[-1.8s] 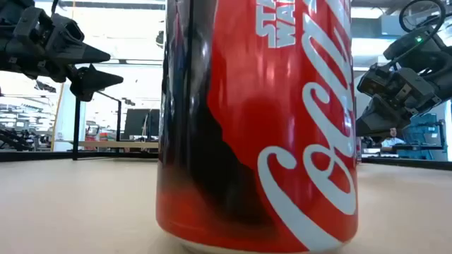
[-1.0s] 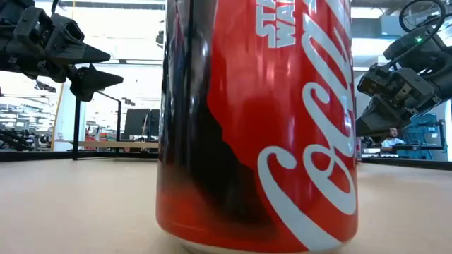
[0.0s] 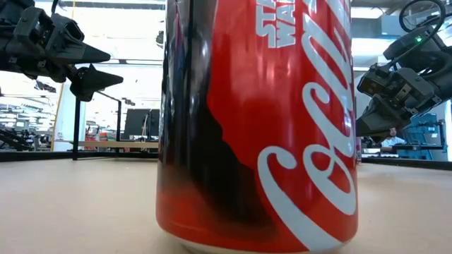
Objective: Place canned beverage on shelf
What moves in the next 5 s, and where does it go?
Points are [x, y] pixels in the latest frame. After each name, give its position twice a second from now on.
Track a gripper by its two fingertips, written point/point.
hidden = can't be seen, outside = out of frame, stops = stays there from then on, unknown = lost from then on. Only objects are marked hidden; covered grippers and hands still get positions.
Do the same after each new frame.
robot's left gripper: [122, 79]/[109, 60] [122, 79]/[109, 59] [122, 79]/[109, 60] [118, 82]/[105, 54] [122, 83]/[114, 57] [126, 58]/[119, 36] [152, 51]/[150, 38] [183, 50]/[182, 36] [198, 62]/[197, 50] [167, 49]/[165, 41] [148, 38]/[143, 28]
robot's right gripper: [340, 144]/[340, 145] [340, 144]/[340, 145] [340, 144]/[340, 145] [338, 140]/[337, 141] [315, 69]/[314, 70] [286, 17]/[284, 21] [282, 22]/[277, 30] [290, 36]/[284, 43] [275, 37]/[268, 45] [237, 65]/[233, 72] [232, 88]/[227, 95]

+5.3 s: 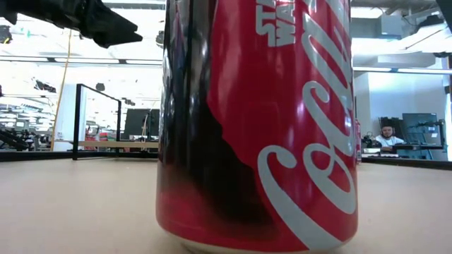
robot's left gripper: [143, 37]/[138, 28] [141, 38]/[136, 30] [140, 41]/[135, 33] [140, 42]/[135, 34] [119, 17]/[112, 3] [116, 14]/outside stops
robot's right gripper: [238, 96]/[230, 102] [236, 104]/[228, 109] [236, 115]/[230, 119] [232, 107]/[227, 111] [208, 66]/[209, 70] [218, 102]/[220, 104] [221, 109]/[223, 110] [229, 114]/[230, 114] [226, 112]/[228, 113] [220, 99]/[222, 98] [242, 25]/[240, 43]

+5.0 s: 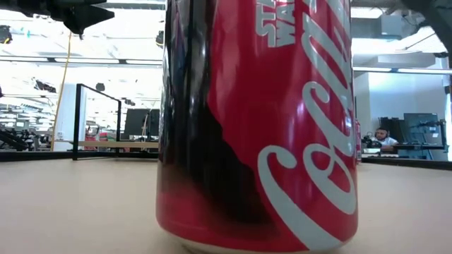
robot's right gripper: [242, 25]/[240, 43] [352, 1]/[345, 29] [450, 63]/outside outside outside outside outside [307, 44]/[311, 65] [220, 59]/[223, 68] [225, 103]/[228, 106] [234, 110]/[236, 110]

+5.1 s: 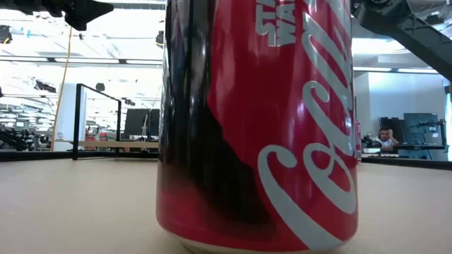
robot's right gripper: [235, 110]/[237, 111] [231, 109]/[234, 109] [228, 108]/[230, 108] [228, 107]/[228, 107] [216, 99]/[216, 98] [258, 43]/[258, 52] [272, 94]/[273, 95] [258, 123]/[258, 123] [245, 124]/[245, 124] [245, 124]/[245, 124] [262, 86]/[262, 86]

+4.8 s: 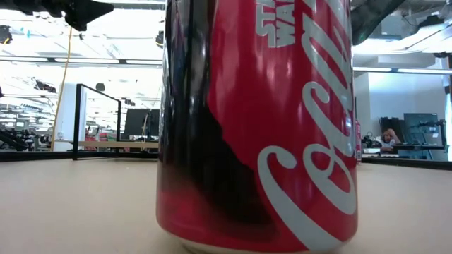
robot's left gripper: [114, 7]/outside [114, 7]/outside [114, 7]/outside [114, 7]/outside [114, 7]/outside [114, 7]/outside [116, 10]/outside [138, 32]/[128, 16] [137, 29]/[129, 15] [134, 40]/[124, 32] [133, 42]/[122, 33]
robot's right gripper: [255, 103]/[255, 103] [243, 77]/[243, 77] [233, 103]/[233, 103] [232, 106]/[233, 106] [231, 107]/[231, 107] [224, 104]/[225, 104] [254, 19]/[254, 19] [292, 1]/[292, 1] [302, 39]/[302, 39] [314, 62]/[316, 64] [322, 96]/[336, 99]

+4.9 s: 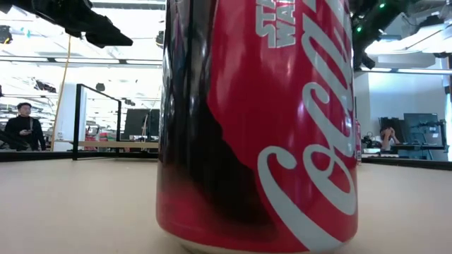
robot's right gripper: [317, 87]/[329, 92] [329, 119]/[346, 119] [332, 123]/[349, 122] [332, 124]/[353, 124] [332, 135]/[353, 135] [333, 135]/[350, 135] [319, 109]/[332, 115] [267, 46]/[273, 62] [189, 46]/[193, 55] [192, 90]/[194, 95] [195, 100]/[196, 101]

